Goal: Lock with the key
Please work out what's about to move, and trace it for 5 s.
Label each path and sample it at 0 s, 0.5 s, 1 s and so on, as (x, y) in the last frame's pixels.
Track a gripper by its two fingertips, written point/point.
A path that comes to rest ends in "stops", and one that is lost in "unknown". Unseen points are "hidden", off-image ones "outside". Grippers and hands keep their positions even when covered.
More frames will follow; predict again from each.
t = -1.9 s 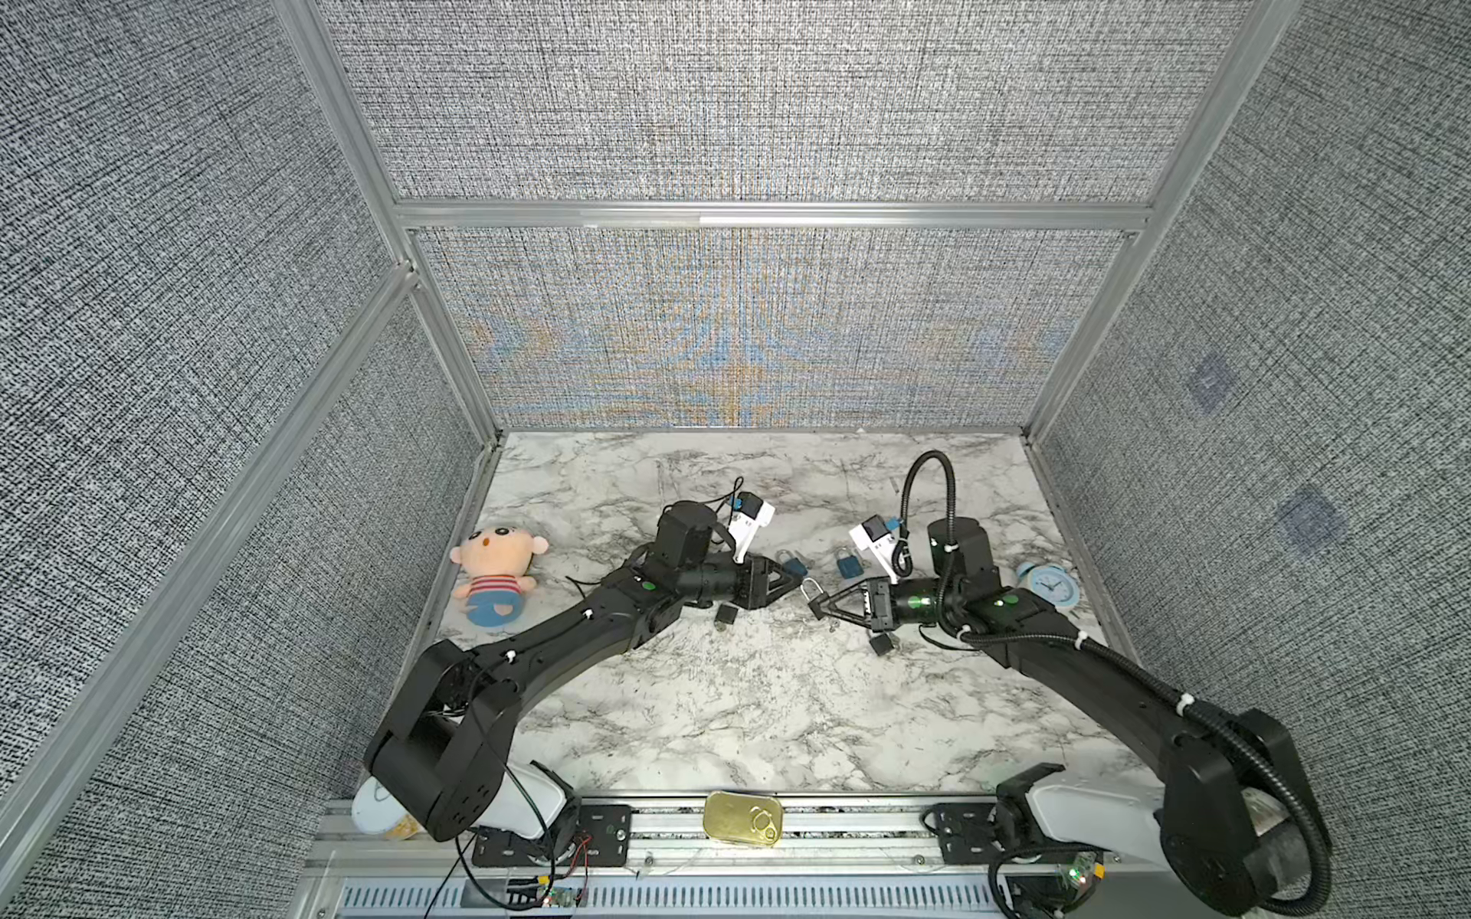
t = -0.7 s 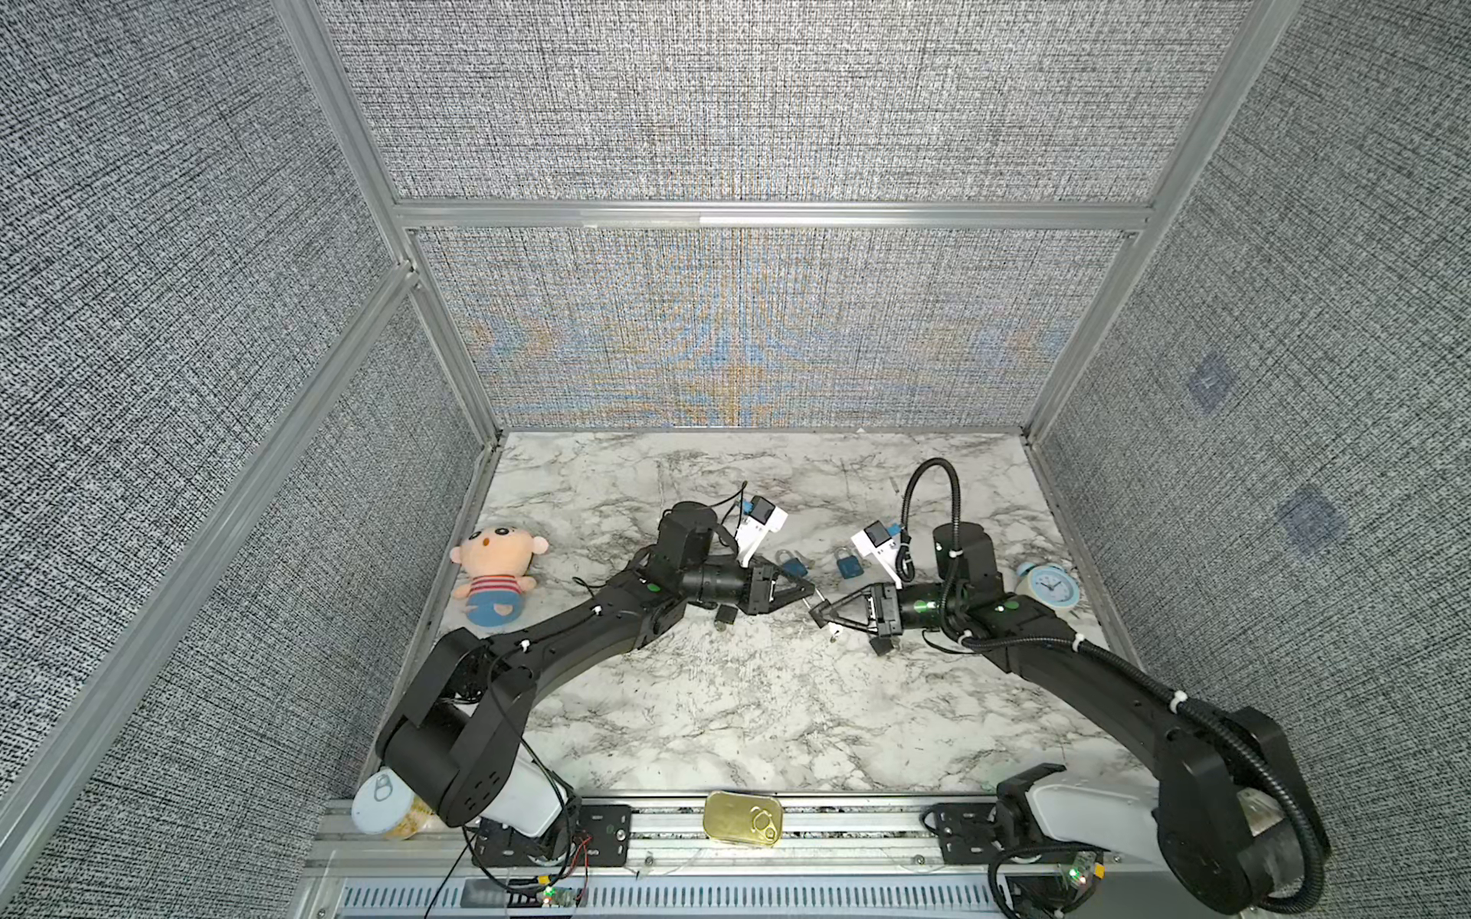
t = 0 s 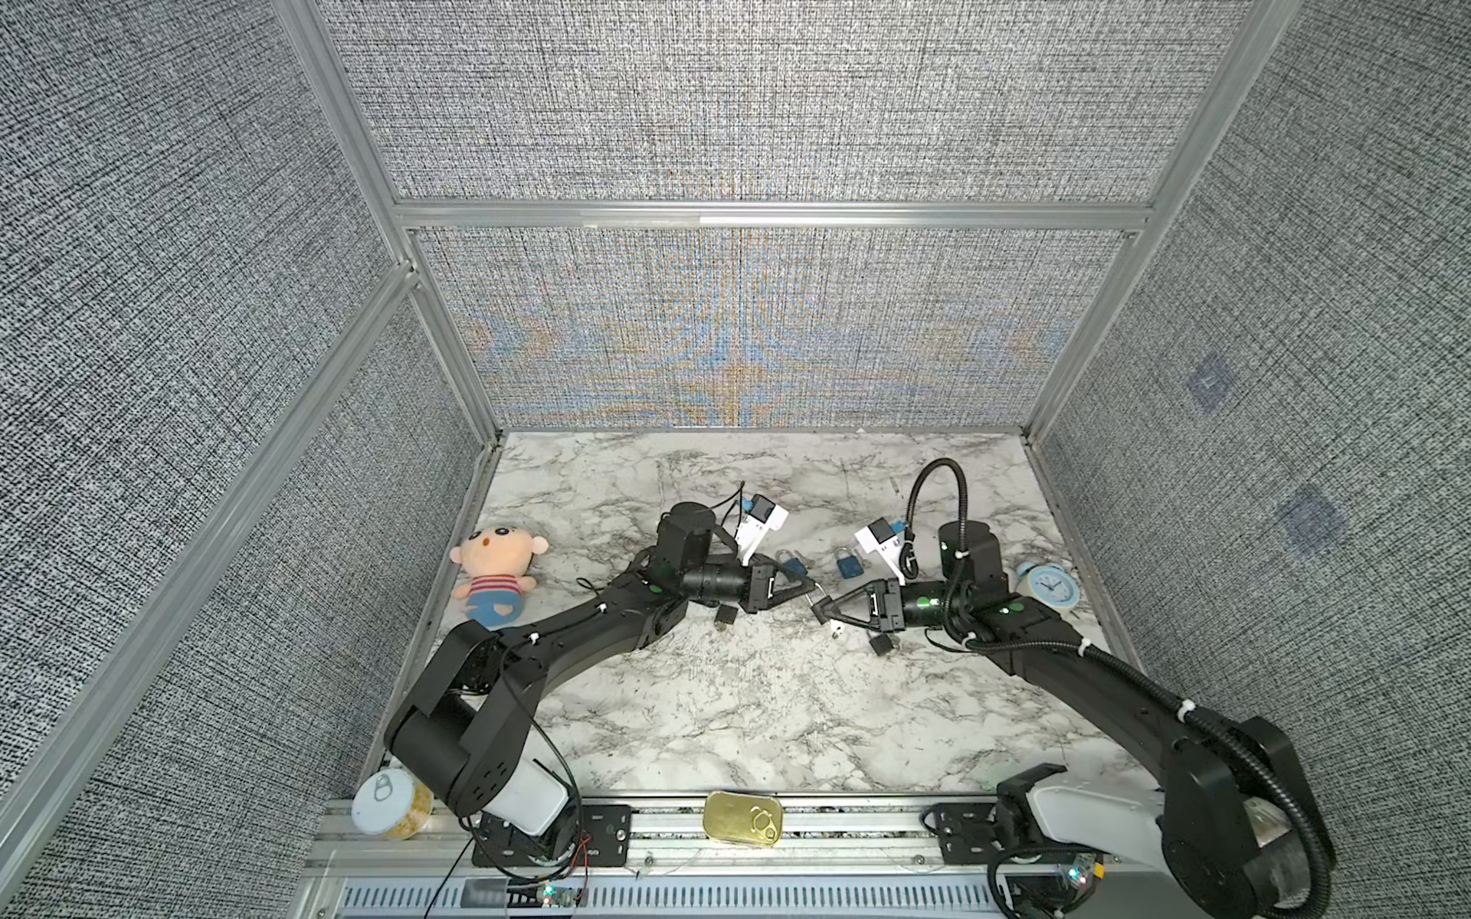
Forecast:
robot's left gripper: (812, 587)/(813, 587) (812, 588)/(813, 588) (810, 589)/(811, 590) (807, 591)/(808, 591) (803, 594)/(803, 594) (803, 594)/(804, 594) (804, 596)/(805, 596) (805, 599)/(805, 599) (806, 599)/(807, 599) (801, 595)/(801, 595) (785, 572)/(790, 575)

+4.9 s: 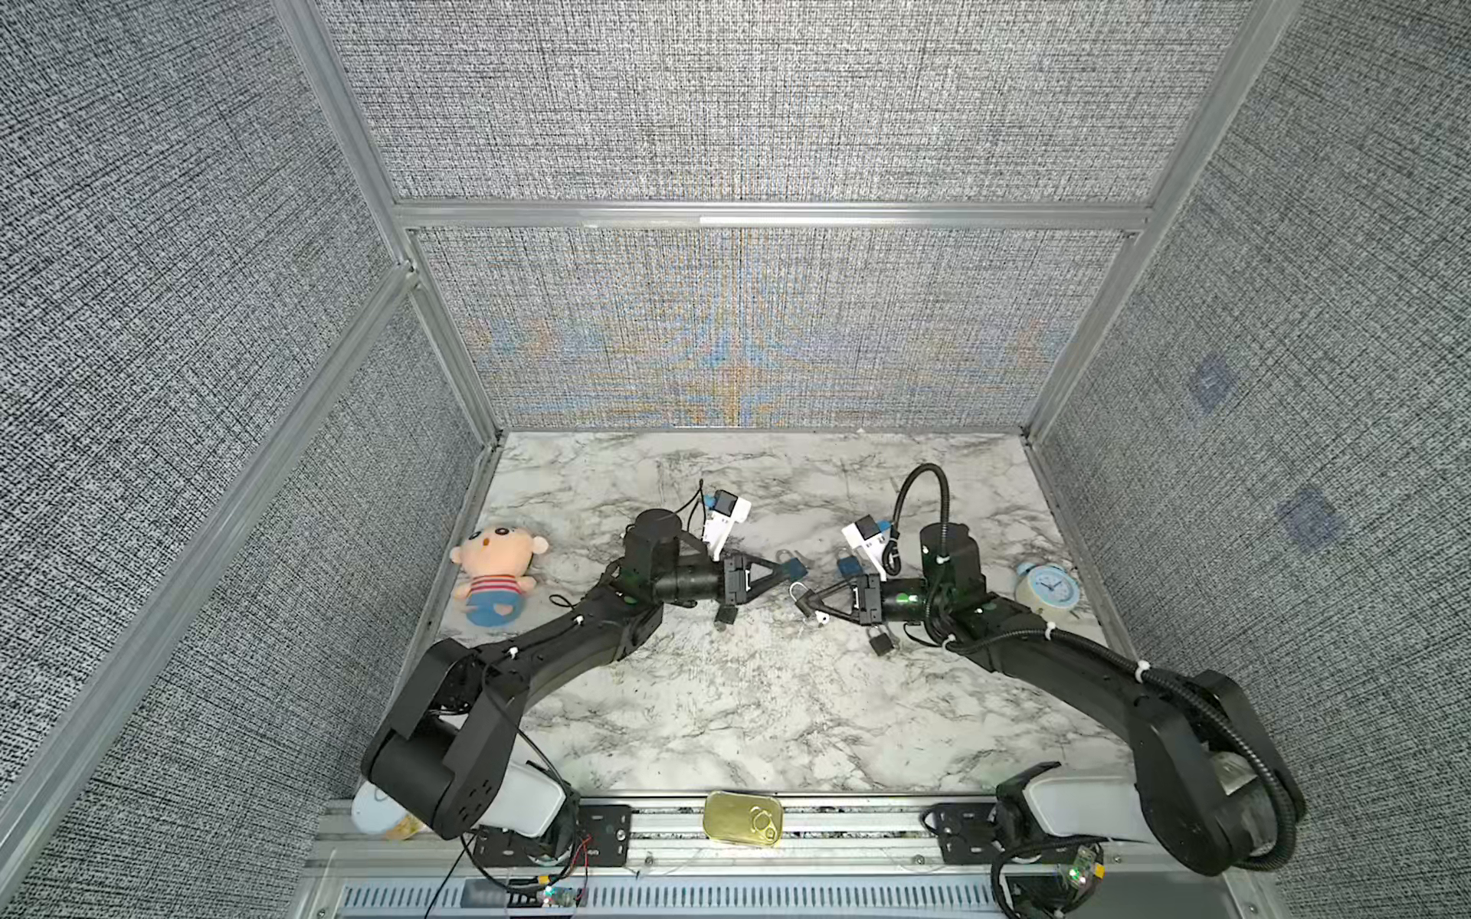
black padlock: (802, 597) (800, 599) (797, 600) (795, 600) (796, 598) (797, 595) (798, 593) (792, 587) (787, 584) (783, 604) (791, 629)
robot's left gripper: (784, 572)/(790, 574) (788, 579)/(794, 581) (790, 586)/(792, 587) (791, 588)/(791, 588) (792, 588)/(792, 588) (791, 581)/(792, 582) (790, 580)/(791, 580) (785, 577)/(786, 577) (779, 569)/(779, 569) (773, 588)/(774, 588) (787, 615)/(788, 615)
robot's right gripper: (809, 601)/(809, 601) (807, 602)/(807, 602) (803, 599)/(803, 599) (799, 601)/(800, 601) (801, 600)/(804, 601) (808, 605)/(810, 605) (810, 609)/(810, 609) (811, 611)/(811, 611) (818, 615)/(818, 615) (833, 611)/(834, 611) (839, 616)/(840, 616)

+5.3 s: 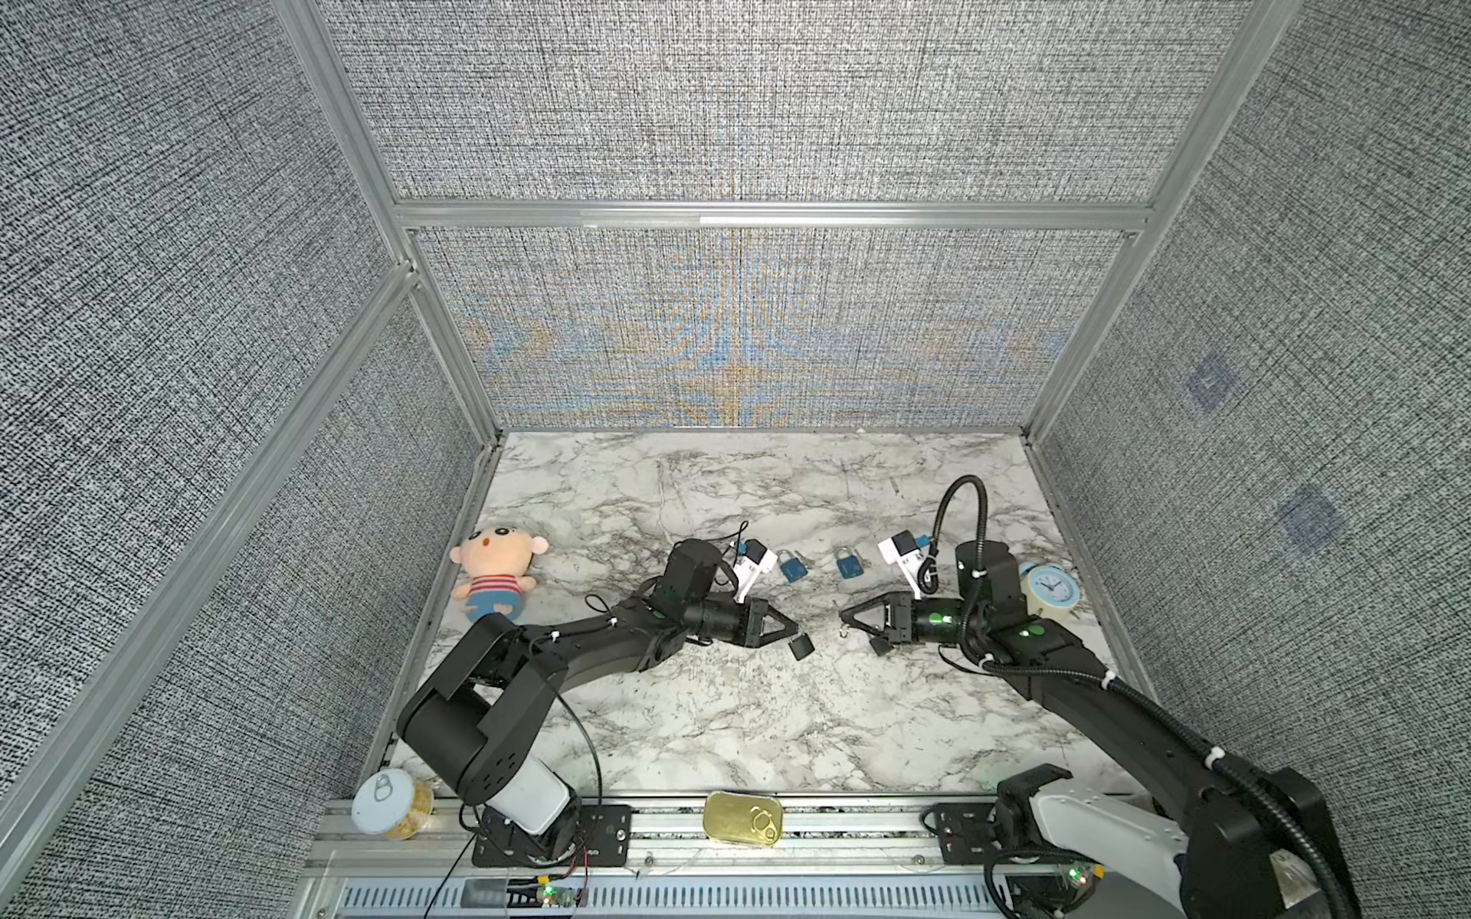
robot's left gripper: (795, 629)/(796, 629) (804, 638)/(805, 638) (806, 641)/(807, 641) (797, 643)/(804, 642) (778, 612)/(786, 612) (766, 605)/(775, 605) (762, 610)/(771, 610) (758, 613)/(767, 612) (754, 608)/(763, 607) (731, 598)/(744, 597) (714, 609)/(733, 608)
robot's right gripper: (842, 616)/(842, 616) (846, 620)/(847, 620) (847, 620)/(847, 620) (847, 620)/(847, 620) (845, 631)/(846, 631) (829, 645)/(830, 645) (821, 646)/(821, 646) (818, 645)/(822, 646) (818, 627)/(823, 628) (827, 617)/(833, 618) (831, 616)/(838, 617)

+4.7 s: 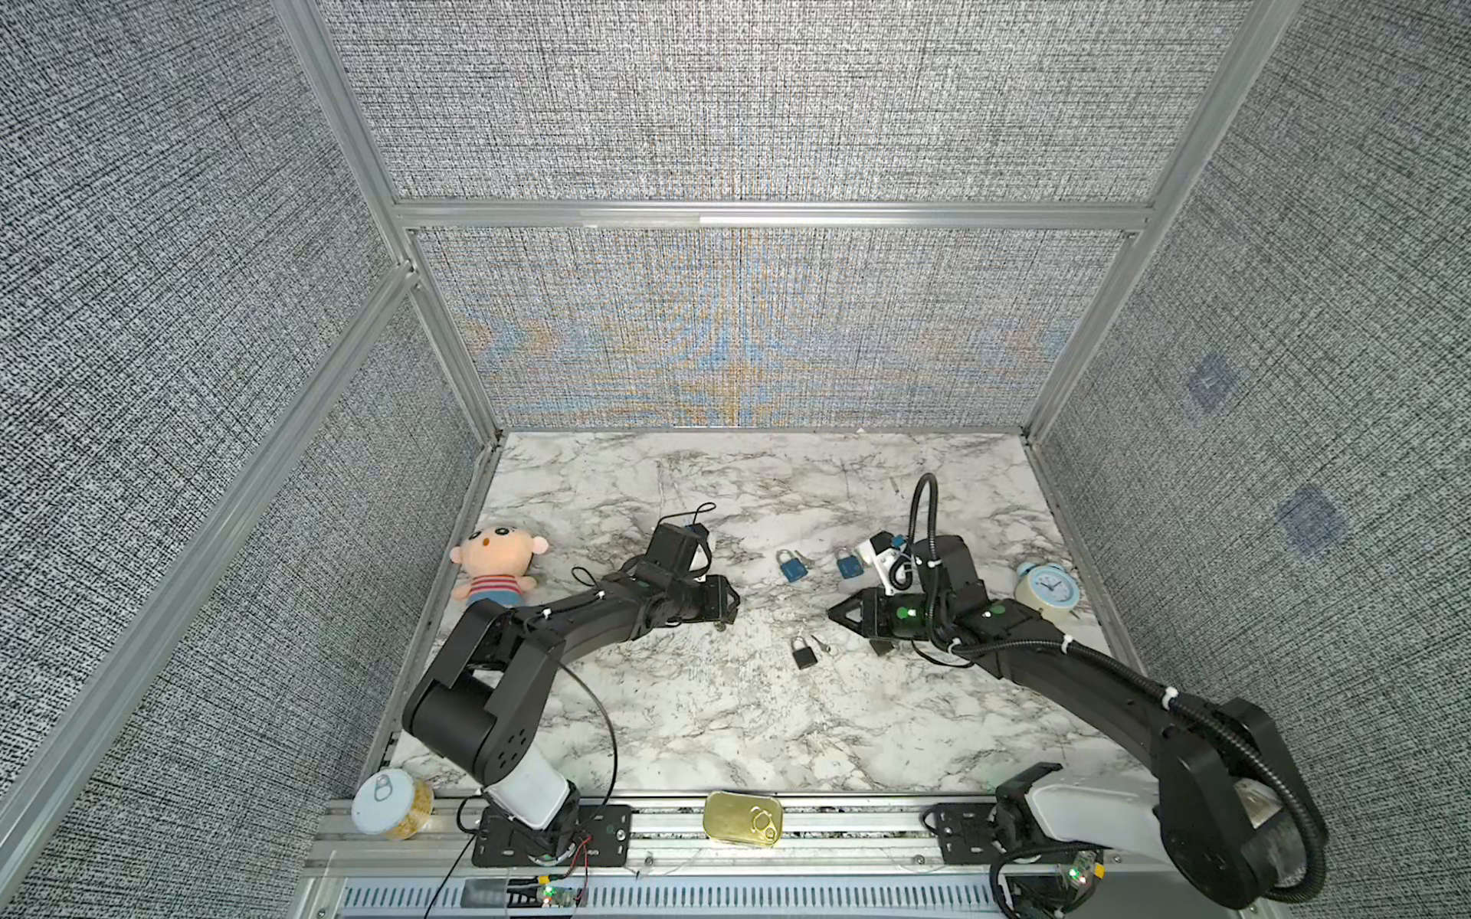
robot's left gripper: (721, 603)/(738, 601) (712, 609)/(731, 608) (691, 597)/(711, 597) (653, 605)/(673, 602) (652, 605)/(672, 602) (654, 603)/(674, 600) (657, 605)/(676, 602) (668, 599)/(687, 596) (682, 581)/(699, 576) (707, 589)/(721, 585) (678, 578)/(693, 573)
robot's right gripper: (829, 614)/(835, 615) (832, 616)/(838, 617) (799, 615)/(807, 616) (734, 606)/(753, 604) (719, 606)/(742, 602) (727, 612)/(749, 607) stops

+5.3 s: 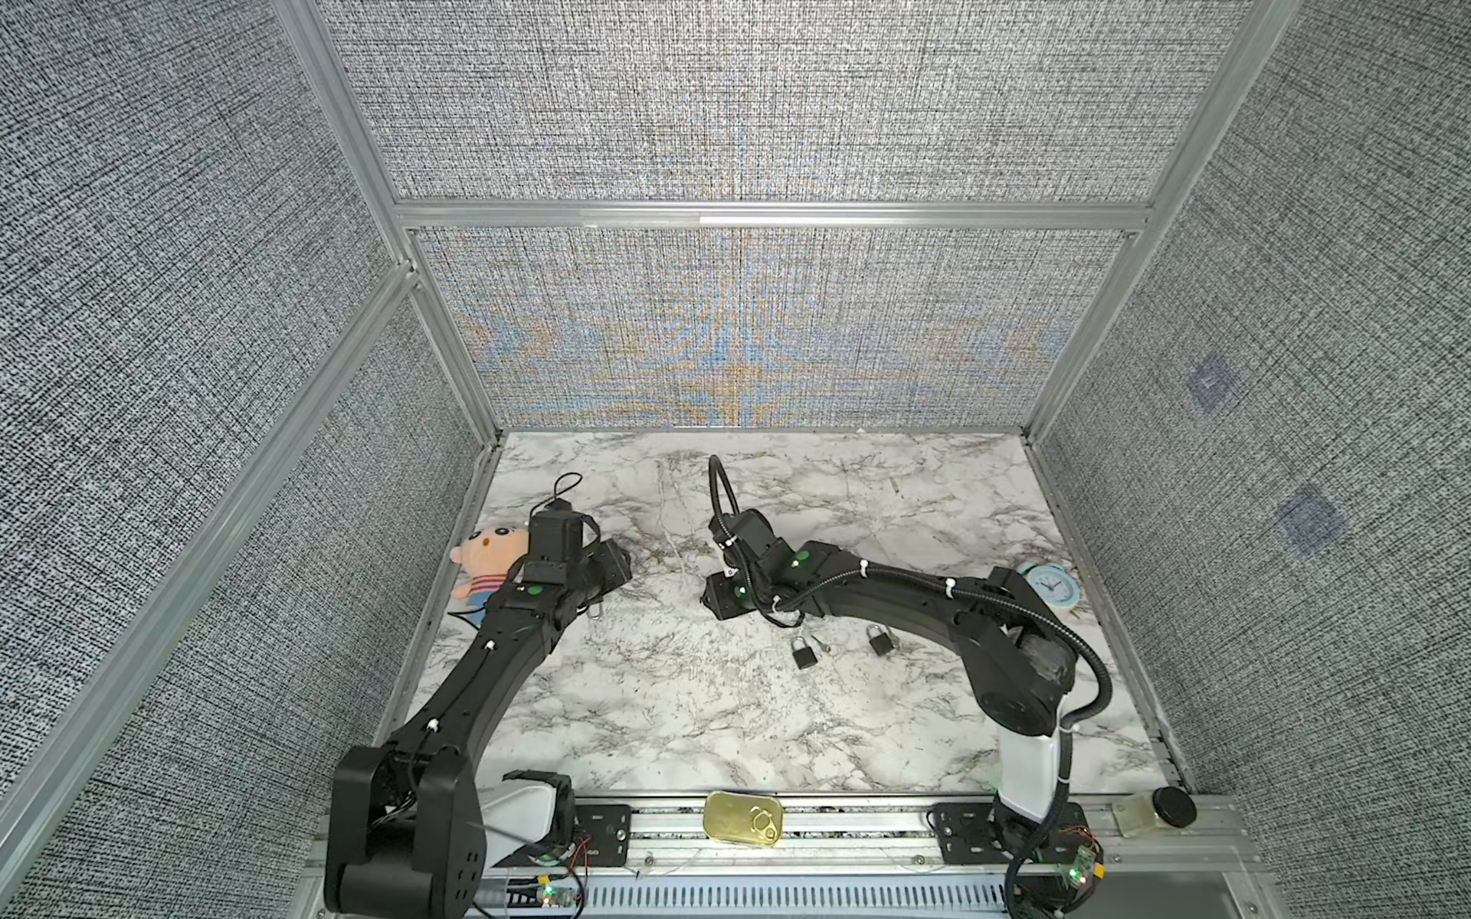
robot's left gripper: (606, 569)/(628, 557) (580, 590)/(601, 576) (586, 579)/(603, 569) (621, 583)/(637, 574) (576, 586)/(593, 574) (587, 600)/(604, 588) (604, 588)/(620, 578) (629, 577)/(645, 570) (631, 593)/(647, 584) (567, 560)/(581, 546) (557, 571)/(570, 556)
robot's right gripper: (707, 597)/(724, 592) (710, 580)/(725, 577) (722, 576)/(734, 575) (732, 580)/(743, 579) (733, 580)/(744, 579) (735, 579)/(746, 578) (738, 580)/(749, 579) (740, 578)/(751, 578) (725, 564)/(735, 562) (663, 563)/(680, 557) (614, 578)/(638, 567)

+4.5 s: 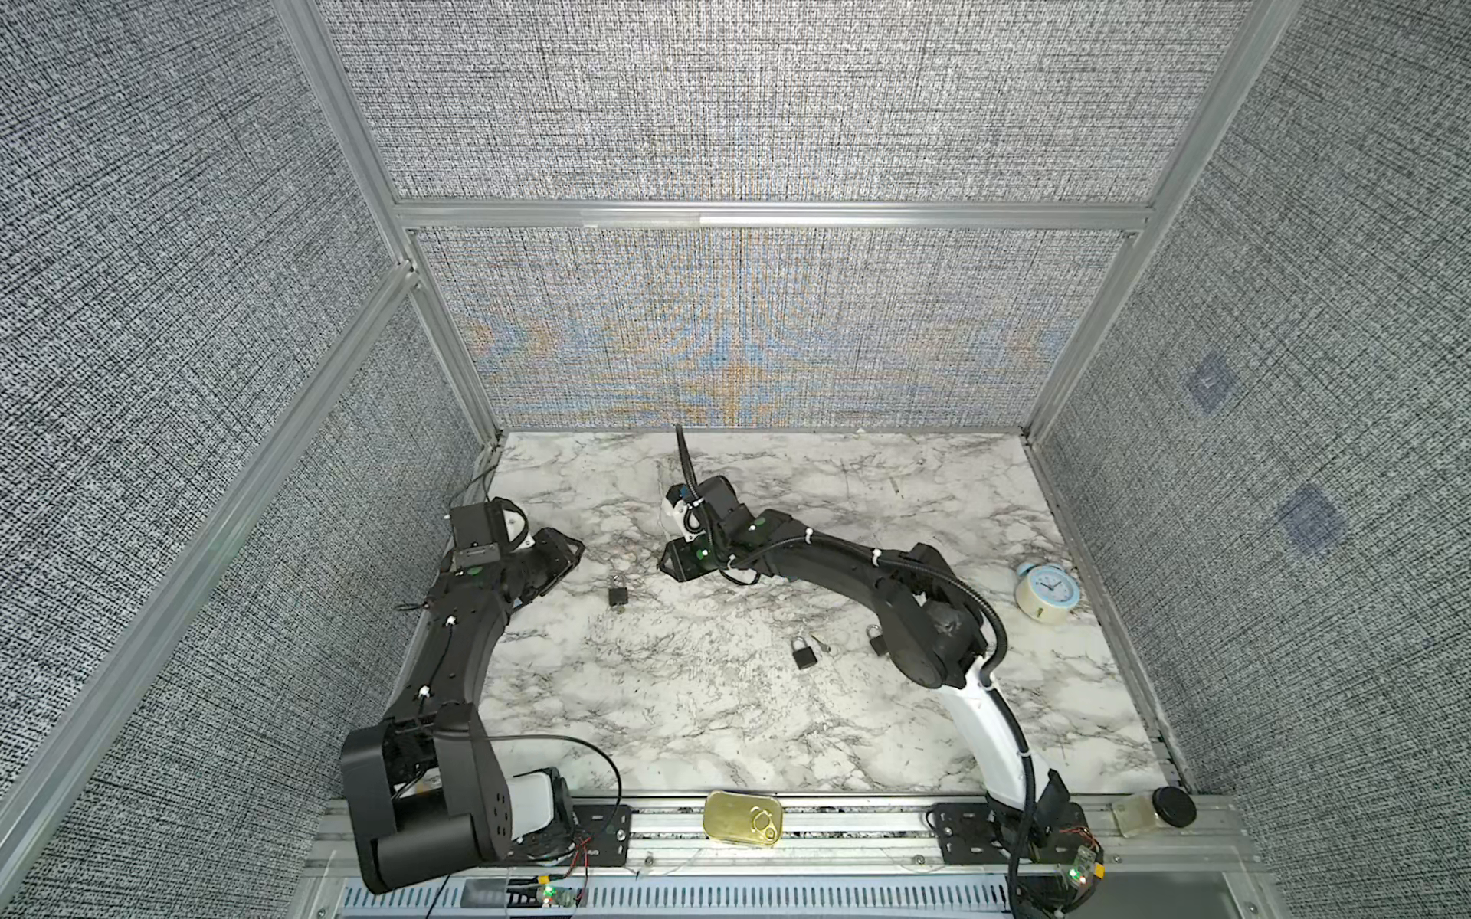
robot's left gripper: (567, 560)/(581, 546) (557, 571)/(570, 556) (566, 572)/(578, 558) (568, 573)/(580, 559) (571, 574)/(583, 560) (573, 575)/(584, 561) (572, 577)/(583, 563) (578, 583)/(589, 569) (615, 599)/(629, 588) (655, 616)/(669, 606) (684, 606)/(696, 596)
robot's right gripper: (663, 563)/(680, 557) (614, 578)/(638, 567) (611, 588)/(636, 575) (624, 593)/(642, 584) (654, 596)/(666, 590) (697, 621)/(709, 614) (713, 624)/(733, 612) stops

